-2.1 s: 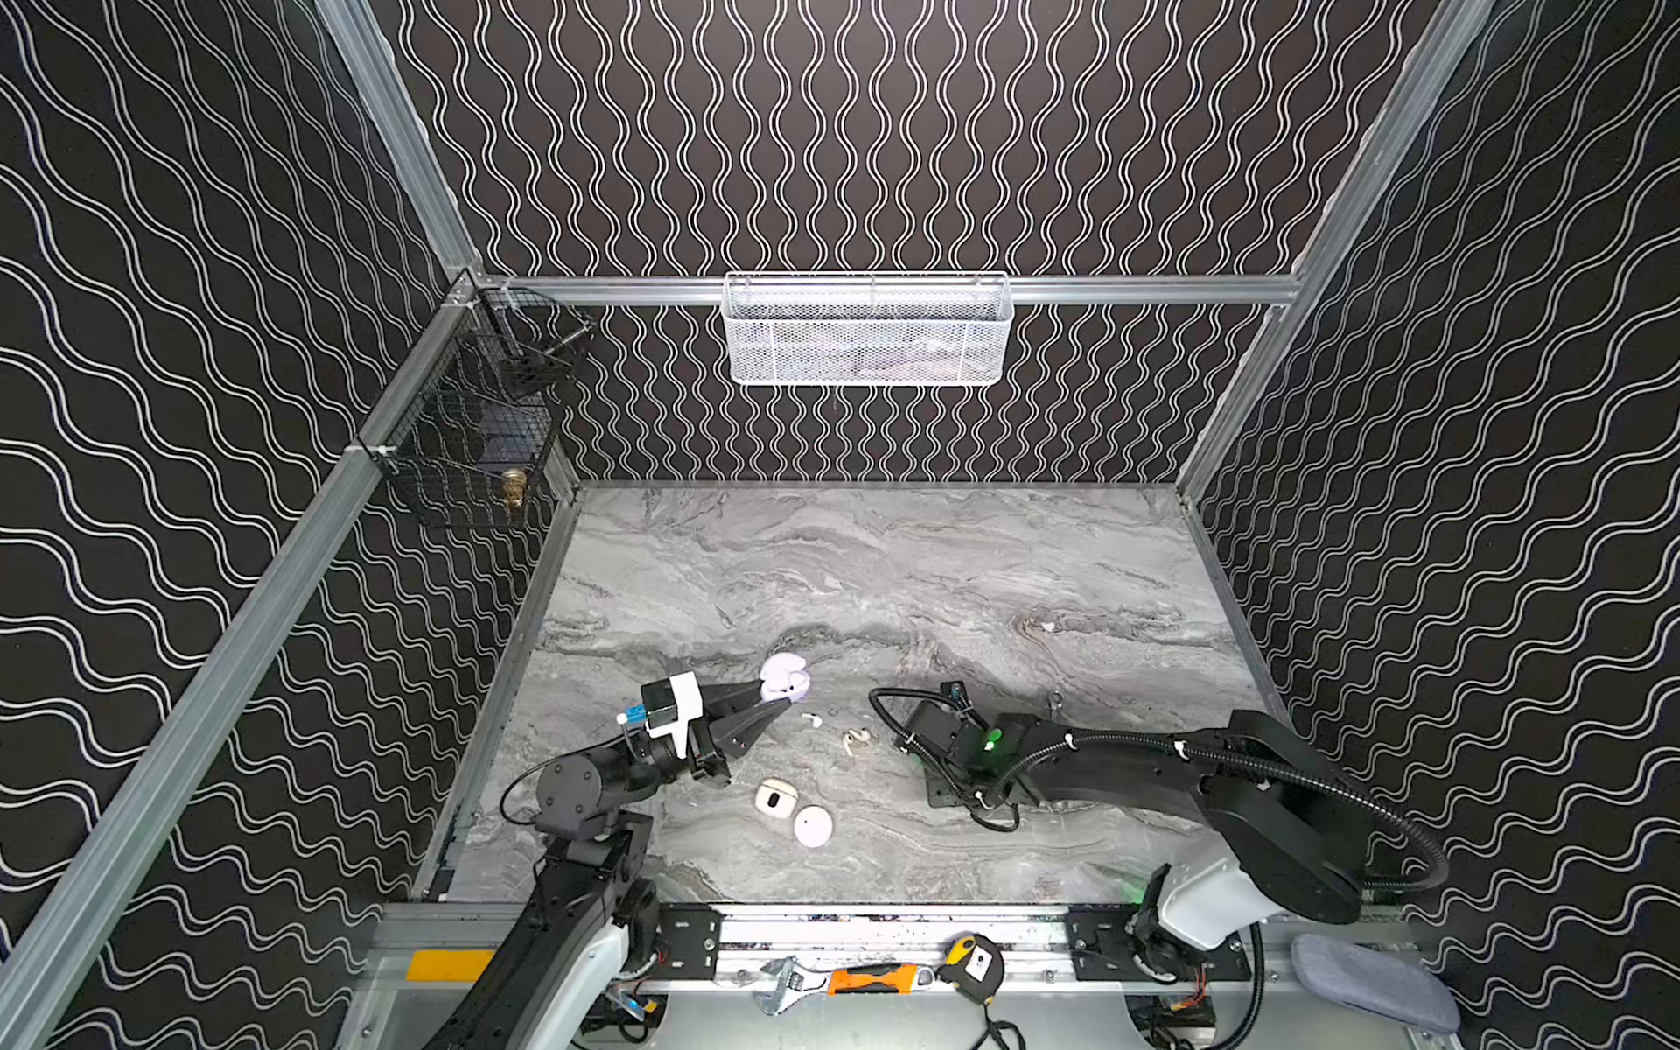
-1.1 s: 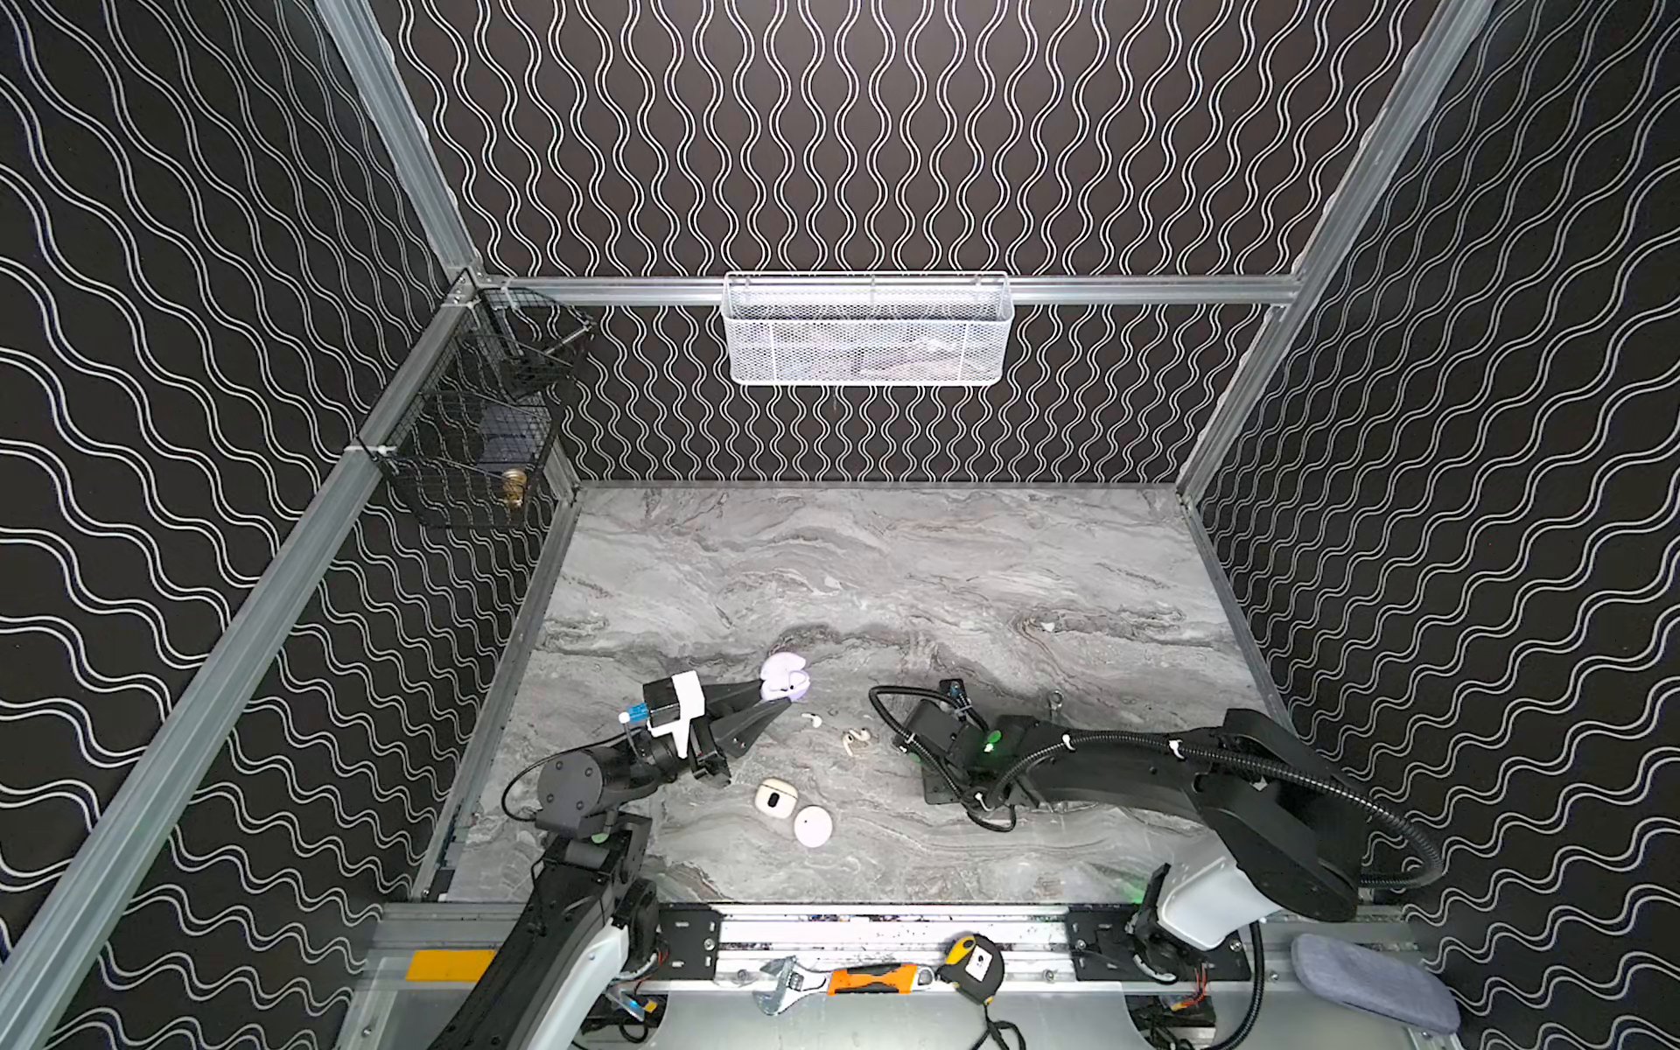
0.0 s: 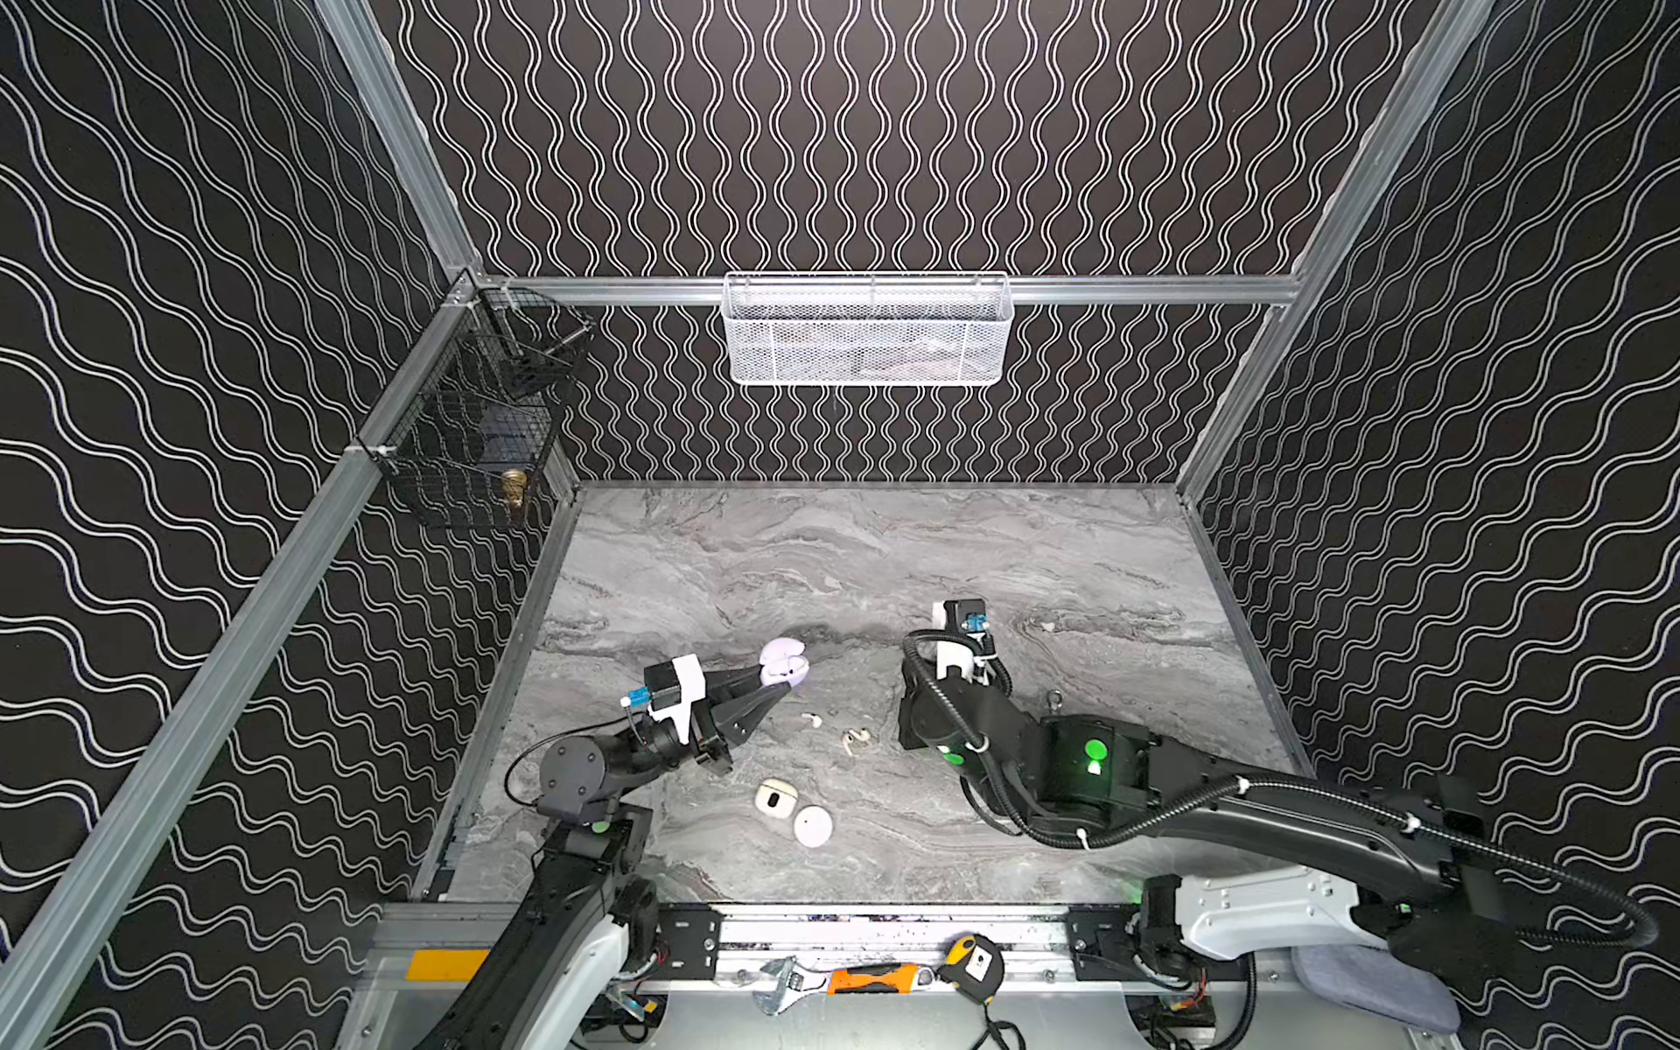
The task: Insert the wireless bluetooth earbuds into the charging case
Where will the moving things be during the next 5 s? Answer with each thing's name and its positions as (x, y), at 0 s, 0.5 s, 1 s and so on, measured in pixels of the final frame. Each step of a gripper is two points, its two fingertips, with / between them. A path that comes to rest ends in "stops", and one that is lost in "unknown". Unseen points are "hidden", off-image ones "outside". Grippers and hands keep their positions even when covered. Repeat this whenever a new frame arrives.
purple earbud: hidden (840, 638) (781, 647) (763, 643) (762, 642) (768, 649) (773, 653) (772, 656) (770, 660) (771, 669) (766, 677)
robot's right gripper: (905, 661)/(913, 660) (834, 644)/(842, 638) (772, 655)/(779, 647) (762, 640)/(769, 633) (760, 645)/(767, 637) (767, 653)/(774, 646) (767, 659)/(774, 652) (770, 661)/(776, 654) (765, 666)/(772, 659) (769, 669)/(776, 663) (764, 683)/(772, 676)

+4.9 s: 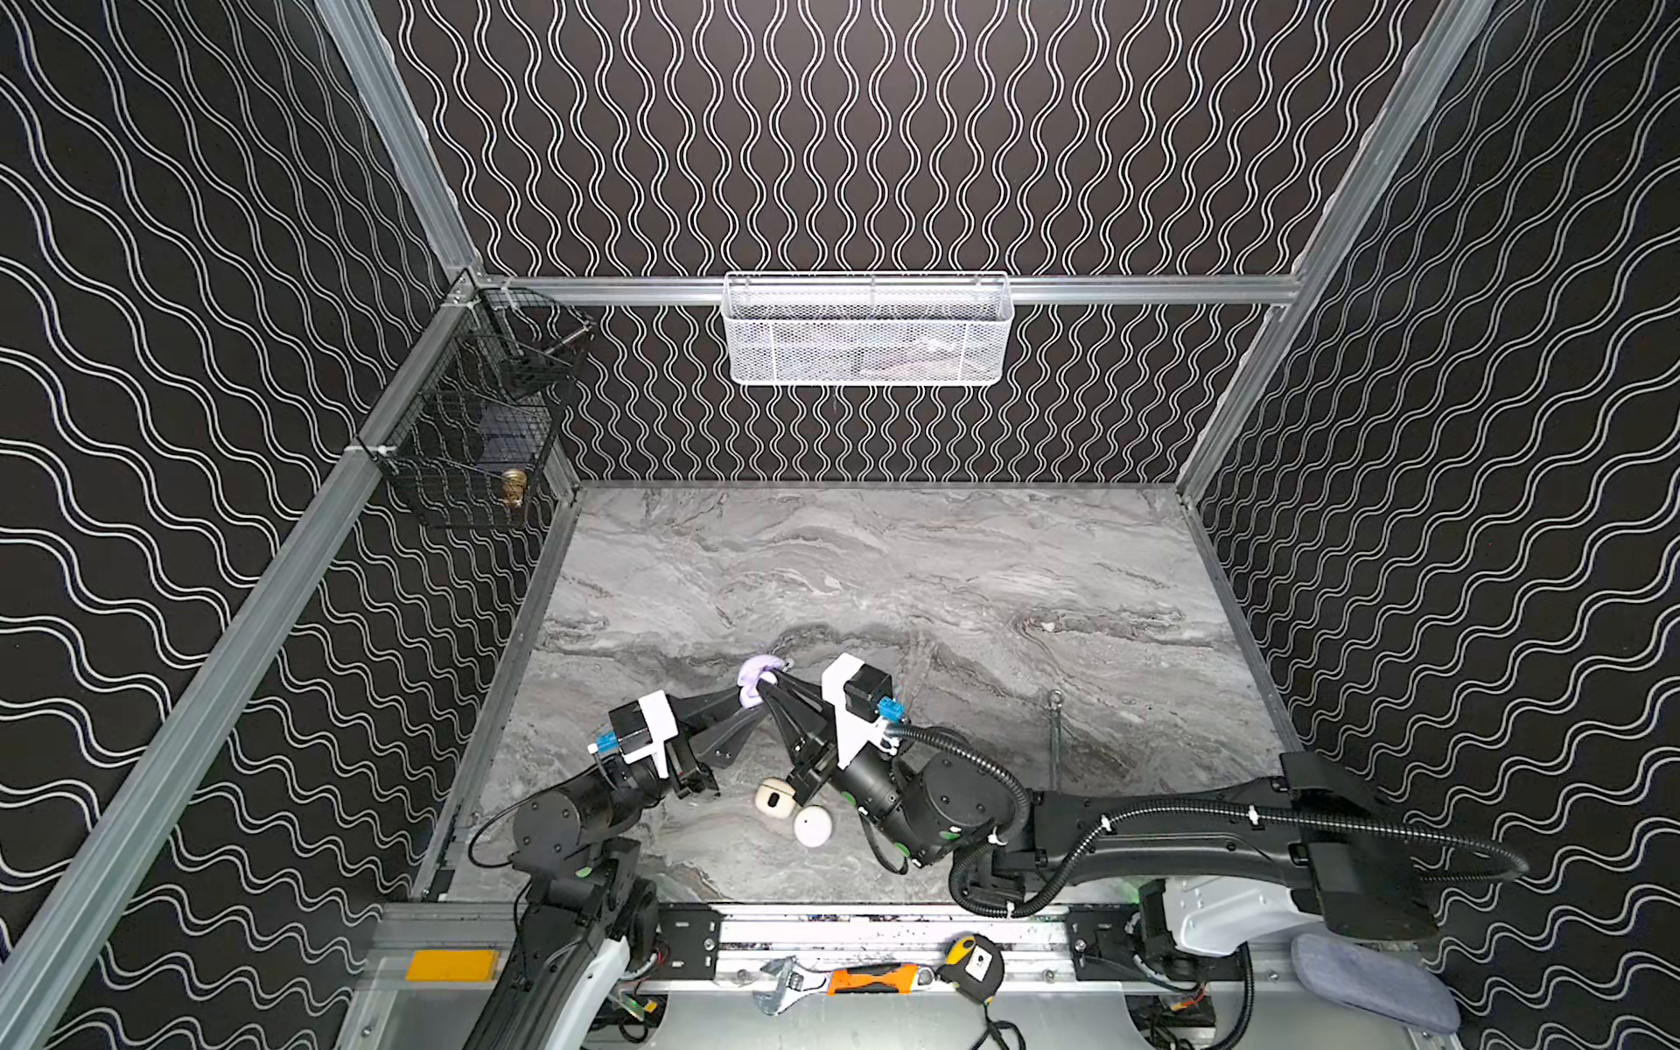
robot's right gripper: (765, 681)/(772, 674) (766, 686)/(774, 679) (762, 677)/(770, 671) (756, 670)/(763, 665) (753, 675)/(761, 670) (750, 685)/(788, 660) (804, 671)/(815, 665) (769, 670)/(775, 666) (756, 671)/(761, 667) (851, 582)/(875, 570) (828, 612)/(859, 590)

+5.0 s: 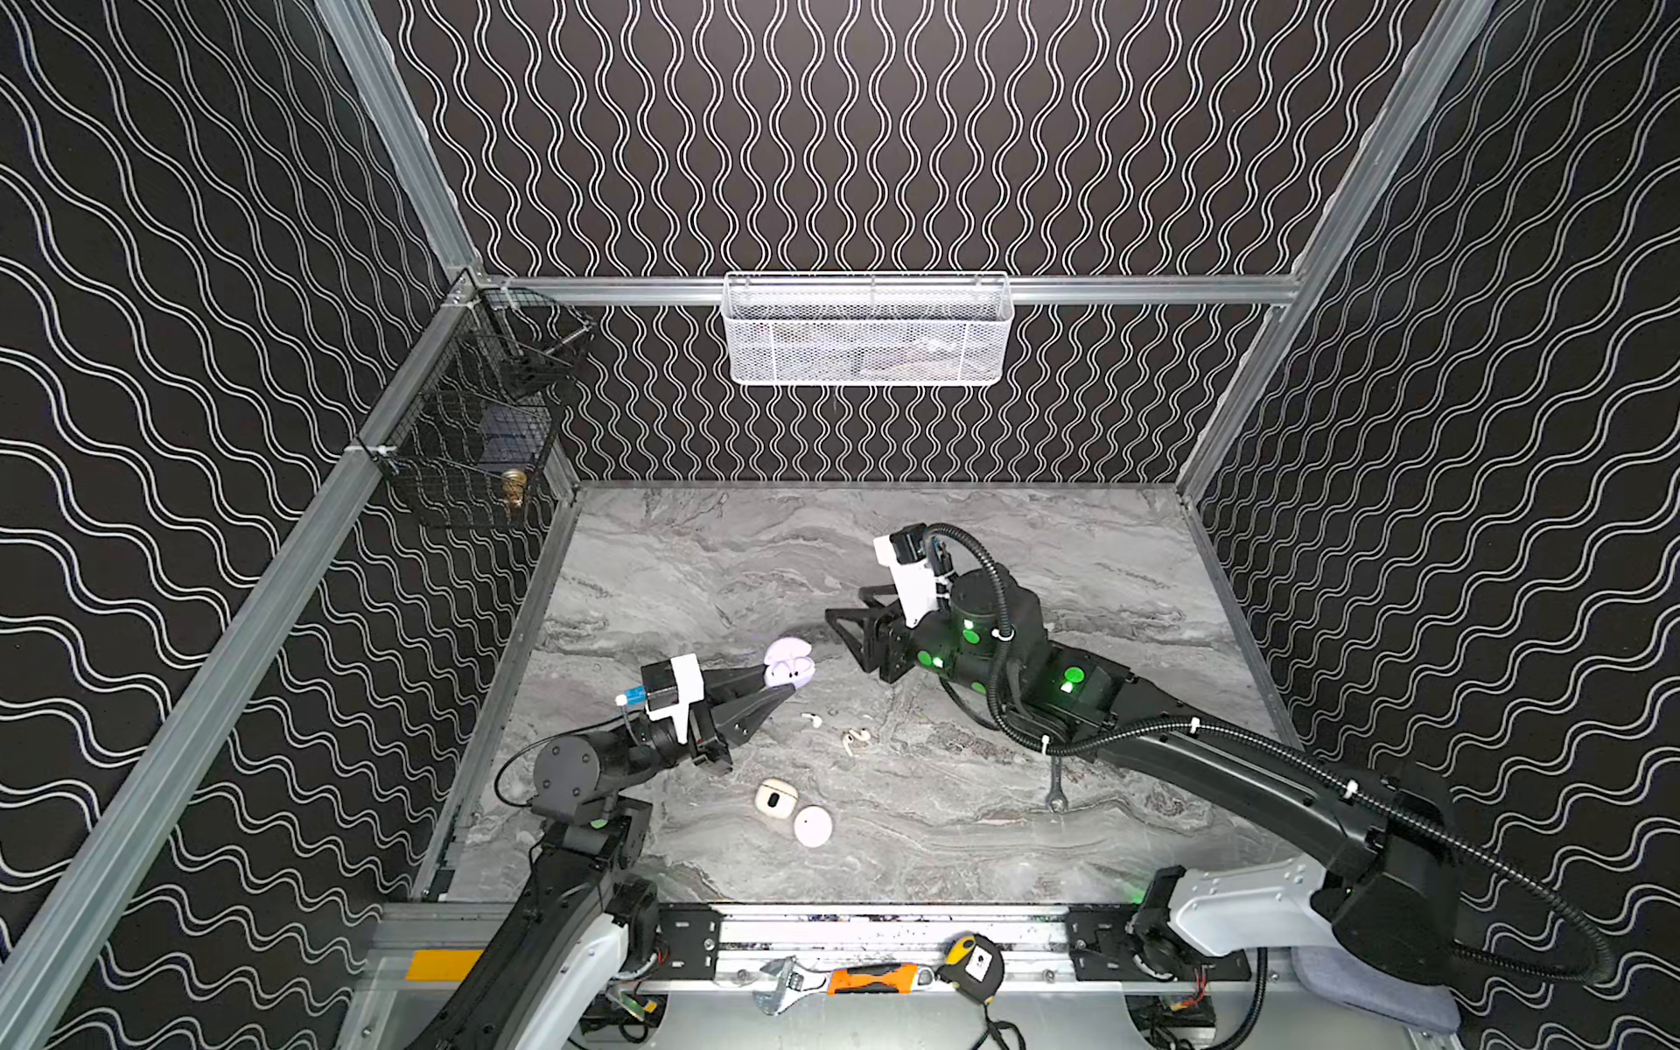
purple charging case: (788, 661) (806, 667) (802, 656) (783, 650) (754, 647) (727, 648) hidden (727, 648) stops
robot's left gripper: (785, 671)/(789, 683) (801, 677)/(805, 689) (802, 674)/(806, 685) (757, 613)/(765, 614) (733, 660)/(740, 657) (735, 648)/(742, 645) (705, 652)/(749, 633) (657, 672)/(712, 650) (648, 696)/(704, 674) stops
robot's right gripper: (828, 612)/(859, 590) (799, 628)/(818, 603) (812, 649)/(824, 622) (902, 633)/(938, 615) (880, 697)/(927, 680) (839, 788)/(895, 749) (823, 834)/(876, 785) (809, 849)/(856, 801) (797, 850)/(832, 812) stops

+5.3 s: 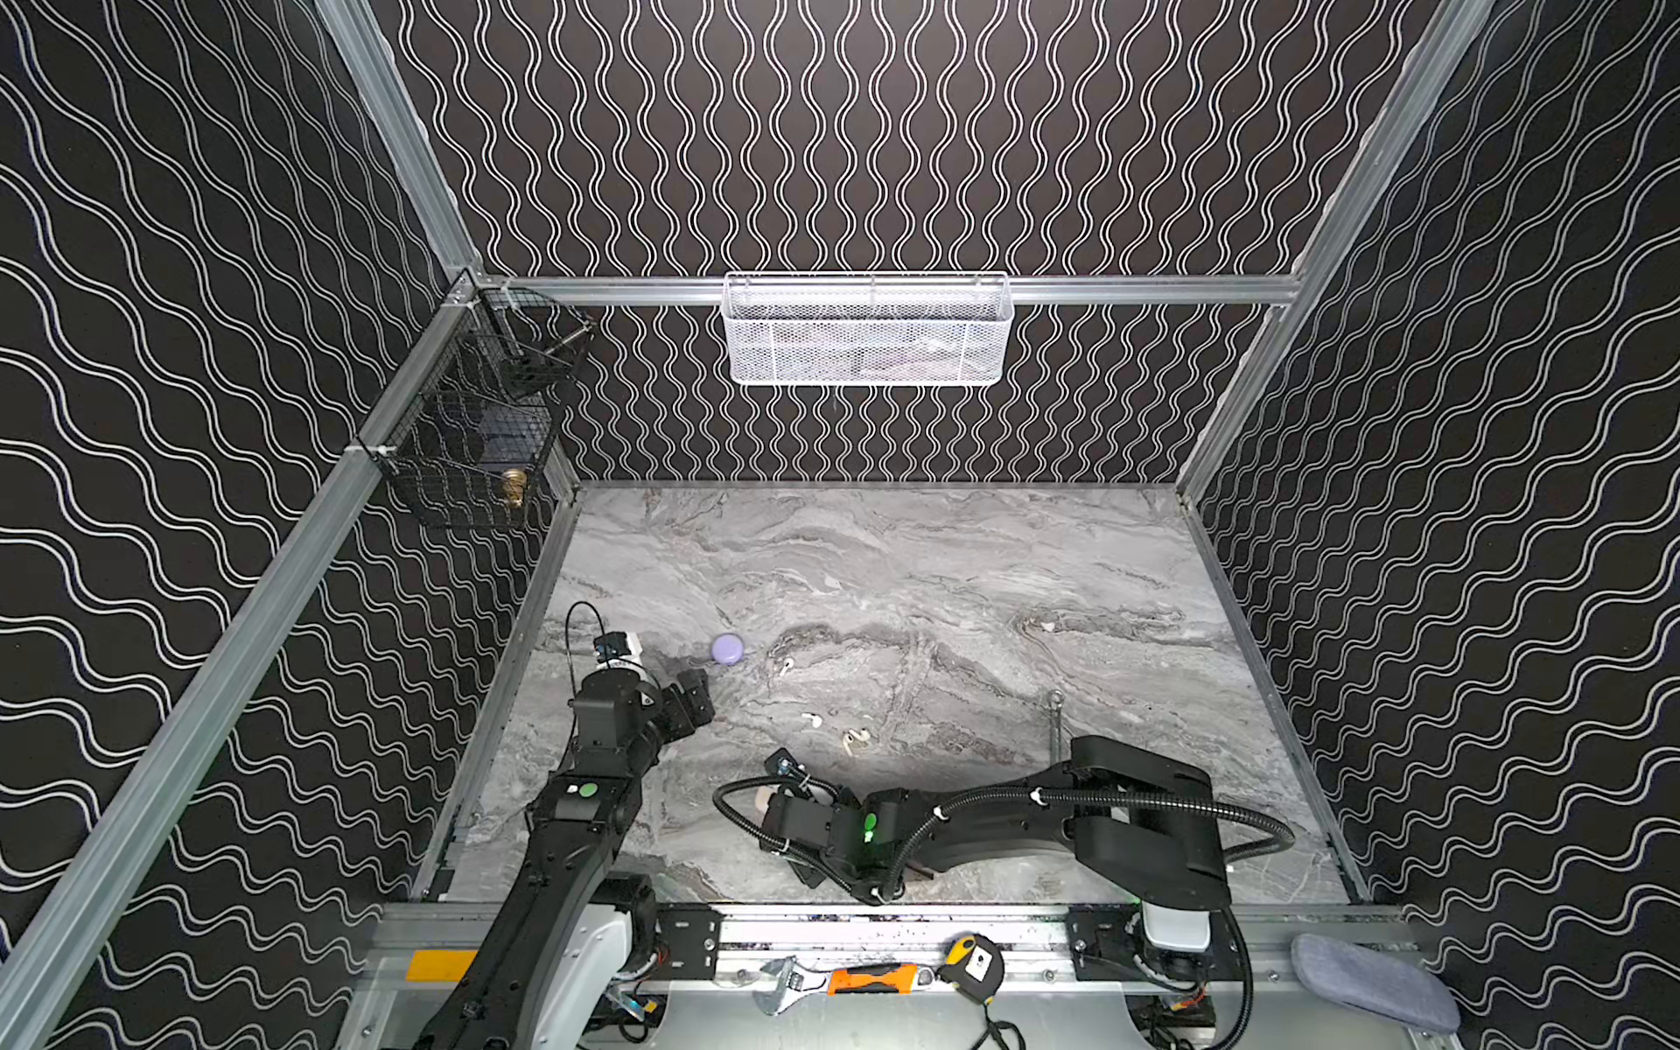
robot's left gripper: (648, 694)/(703, 673) (648, 694)/(703, 674) (665, 670)/(713, 656) (747, 632)/(775, 642) (823, 678)/(843, 696) (845, 693)/(863, 711) (857, 698)/(873, 714) (867, 702)/(872, 707) (852, 701)/(859, 708) (861, 727)/(866, 737) (865, 734)/(870, 745)
robot's right gripper: (790, 839)/(821, 808) (801, 835)/(826, 812) (831, 808)/(857, 784) (847, 729)/(873, 696) (851, 714)/(877, 680) (849, 709)/(874, 676) (850, 713)/(873, 680) (852, 709)/(875, 675) (856, 740)/(902, 672) (880, 745)/(905, 703) (884, 719)/(904, 691)

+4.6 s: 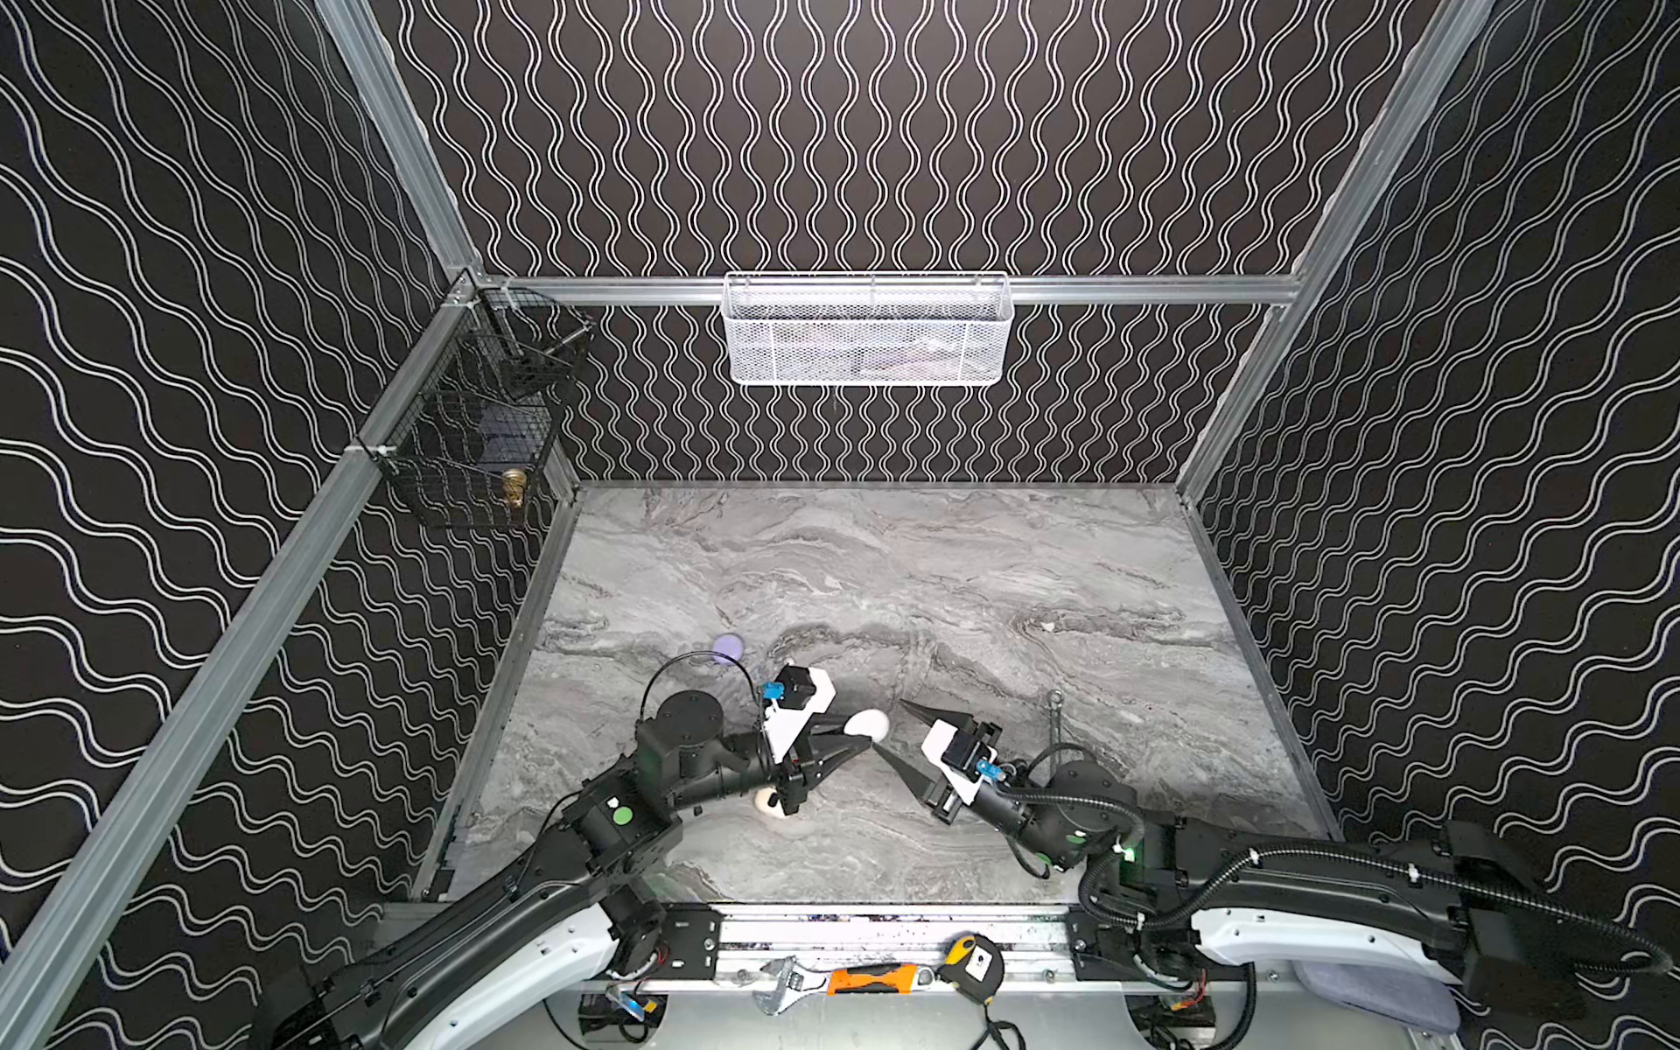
white round charging case: (866, 727) (868, 729) (852, 728) (815, 715) (772, 686) (739, 666) (729, 665) stops
robot's left gripper: (863, 728)/(868, 738) (868, 737)/(872, 748) (860, 743)/(864, 755) (808, 723)/(815, 732) (745, 681)/(753, 685) (740, 674)/(748, 677) (732, 675)/(740, 679) stops
robot's right gripper: (876, 740)/(900, 702) (888, 712)/(909, 686) (892, 692)/(921, 663) (917, 675)/(952, 665) (846, 709)/(874, 697) (803, 725)/(829, 710) (815, 726)/(838, 712) (827, 705)/(846, 696) (832, 697)/(853, 687) (804, 707)/(831, 693) (809, 709)/(829, 697)

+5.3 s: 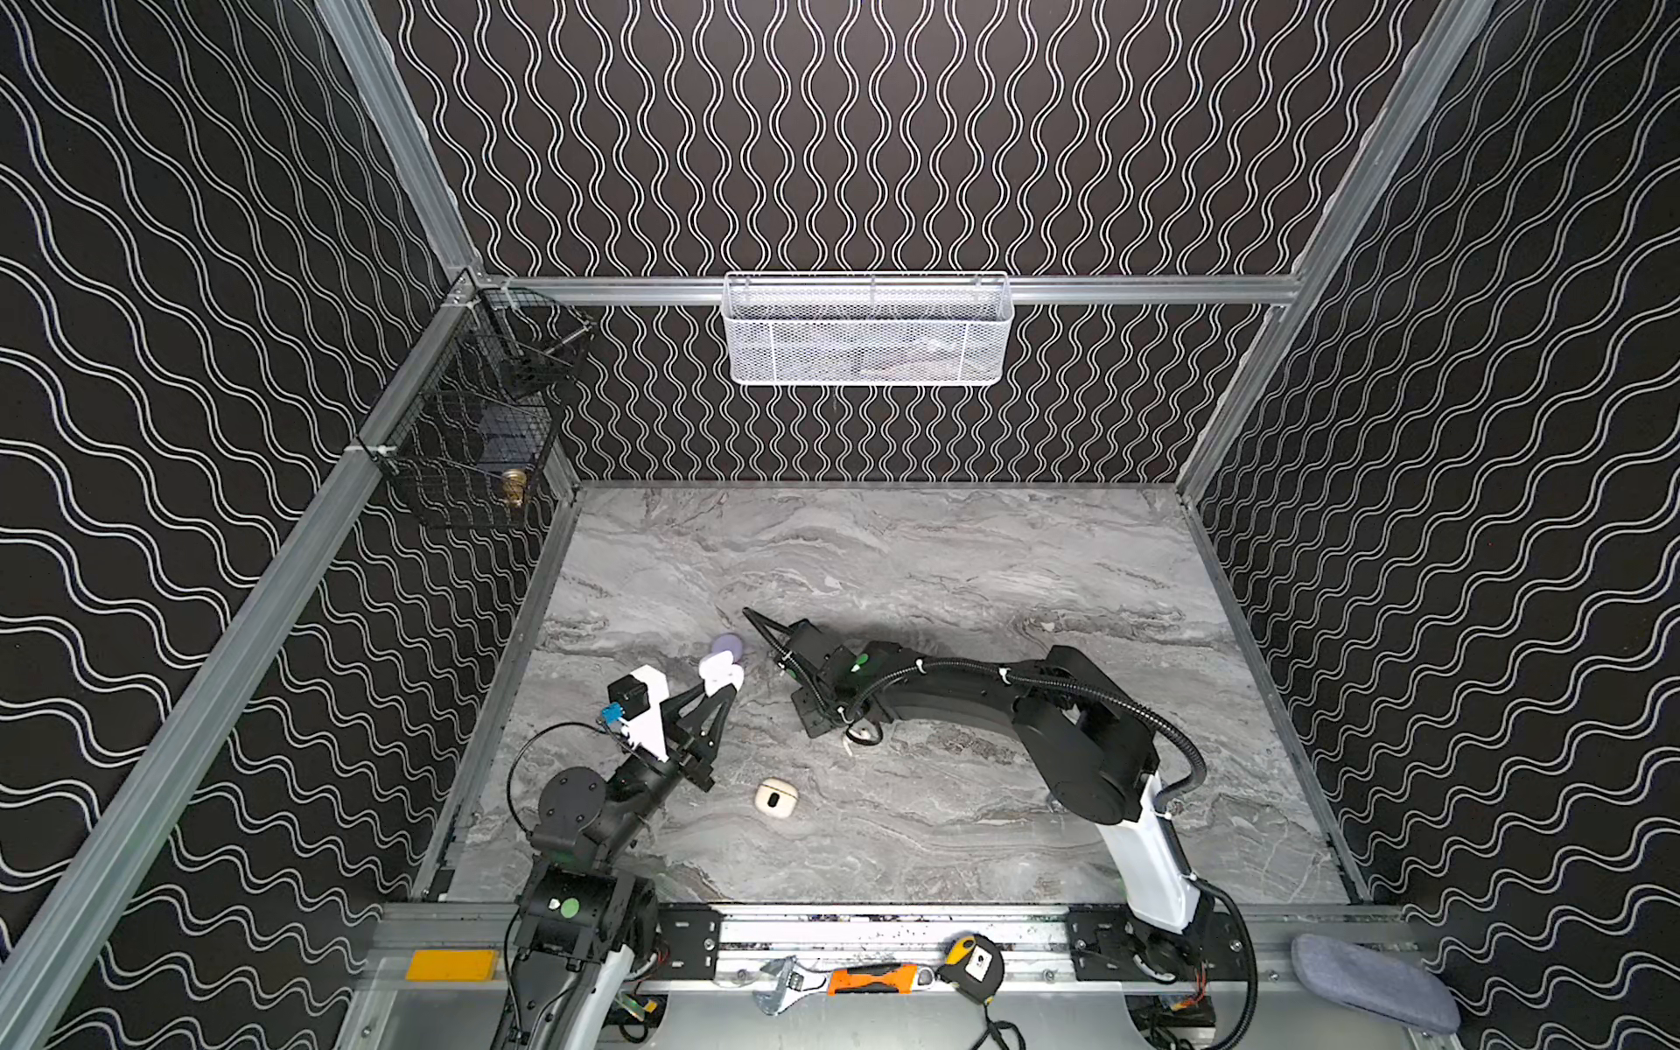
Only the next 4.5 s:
white round charging case: (719, 672) (723, 672) (734, 675) (759, 682) (761, 696) (757, 700) (753, 704) (753, 706) (753, 709) (725, 667)
white earbud: hidden hidden hidden hidden (782, 675) (772, 683) (763, 692) (761, 701) (761, 714) hidden
robot's left gripper: (722, 683)/(730, 687) (722, 684)/(730, 688) (742, 684)/(749, 690) (758, 692)/(764, 701) (761, 706)/(766, 717) (762, 713)/(767, 725) (759, 716)/(764, 728) (758, 718)/(763, 730) (756, 718)/(761, 730) (736, 670)/(744, 675)
robot's right gripper: (811, 707)/(825, 699) (814, 705)/(822, 700) (832, 670)/(840, 667) (838, 640)/(847, 636) (779, 677)/(787, 671) (766, 687)/(775, 681) (764, 690)/(773, 684) (758, 703)/(769, 695) (777, 707)/(808, 685) (870, 626)/(903, 618)

